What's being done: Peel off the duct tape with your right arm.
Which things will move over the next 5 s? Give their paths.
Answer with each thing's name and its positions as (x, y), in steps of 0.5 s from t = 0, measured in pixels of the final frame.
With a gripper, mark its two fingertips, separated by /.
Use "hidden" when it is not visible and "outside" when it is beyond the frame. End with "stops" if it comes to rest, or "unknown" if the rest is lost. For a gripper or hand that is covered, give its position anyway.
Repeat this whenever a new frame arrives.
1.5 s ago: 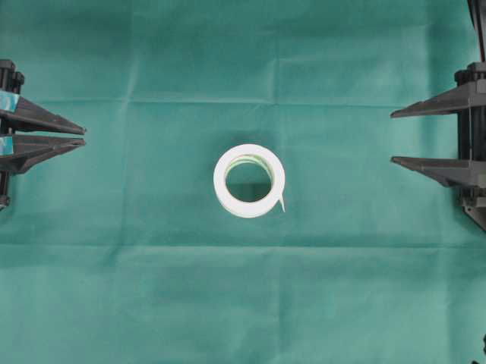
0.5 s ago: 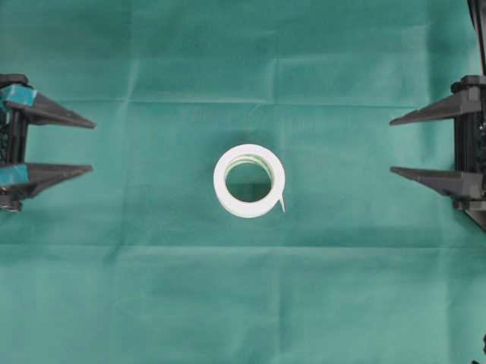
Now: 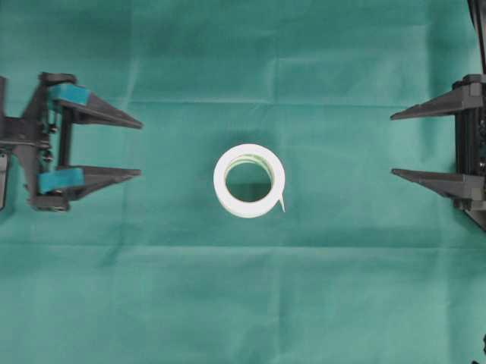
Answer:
white duct tape roll: (249, 180) (249, 180) (249, 180) (249, 180) (249, 180) (249, 180) (249, 180) (249, 180) (238, 174) (224, 171) (211, 167)
robot's left gripper: (143, 123)/(139, 178) (205, 128)/(204, 181) (229, 137)/(228, 188) (235, 147)/(232, 196) (243, 162)/(240, 207) (246, 176)/(242, 219) (245, 183)/(241, 224) (244, 187)/(239, 227) (232, 203)/(230, 215) (226, 204)/(225, 215) (216, 198)/(214, 210)

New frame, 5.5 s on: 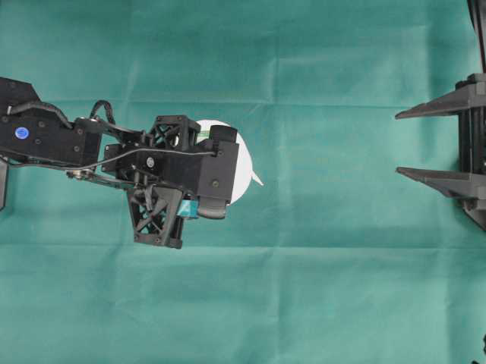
white duct tape roll: (210, 163) (227, 137) (235, 125) (236, 127) (237, 130) (235, 134) (235, 134) (235, 134) (233, 147) (230, 165) (227, 185)
robot's left gripper: (216, 194)/(214, 206) (235, 168)/(233, 181) (246, 154)/(245, 167) (247, 158)/(246, 170) (247, 160)/(246, 173) (247, 165)/(245, 178) (247, 166)/(245, 179) (247, 167)/(245, 179) (242, 186)/(238, 198) (235, 194)/(231, 207) (219, 228)/(211, 239)
robot's right gripper: (404, 177)/(398, 116) (392, 180)/(386, 119) (362, 184)/(356, 124) (319, 173)/(317, 115) (284, 163)/(284, 114) (281, 151)/(282, 124) (281, 138)/(281, 137) (282, 136)/(282, 136) (284, 132)/(284, 132) (285, 120)/(285, 120) (286, 111)/(286, 111)

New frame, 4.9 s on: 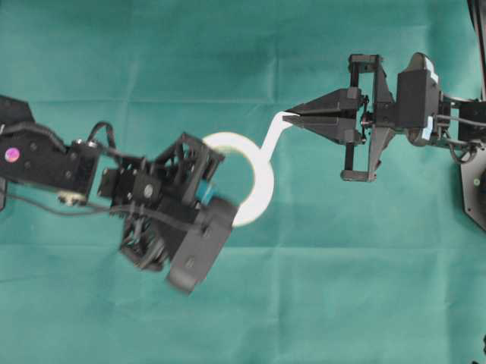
white duct tape roll: (228, 179) (225, 216) (224, 249) (212, 263) (204, 262) (204, 258) (204, 255) (205, 252) (194, 255) (194, 257) (193, 260)
robot's left gripper: (223, 221)/(216, 232) (207, 260)/(197, 269) (190, 294)/(181, 301) (190, 296)/(182, 304) (177, 295)/(170, 304) (177, 295)/(171, 304) (178, 295)/(173, 305) (177, 295)/(173, 305) (172, 294)/(168, 304) stops
robot's right gripper: (285, 114)/(285, 114) (286, 107)/(286, 107) (286, 103)/(286, 103) (288, 104)/(288, 104) (289, 104)/(289, 103) (289, 104)/(289, 103) (290, 105)/(290, 105) (291, 107)/(291, 107) (295, 114)/(295, 113) stops

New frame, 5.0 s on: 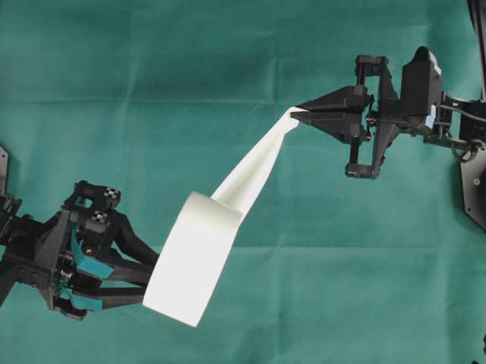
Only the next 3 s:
white duct tape roll: (193, 259) (189, 265) (185, 273) (198, 231) (208, 183) (212, 142) (199, 138)
robot's left gripper: (171, 293)/(166, 302) (169, 290)/(164, 300) (165, 296)/(160, 306) (175, 273)/(171, 283) (194, 216)/(190, 229) (201, 175)/(198, 190) (196, 169)/(193, 183)
robot's right gripper: (294, 112)/(294, 112) (294, 113)/(295, 110) (292, 128)/(300, 84) stops

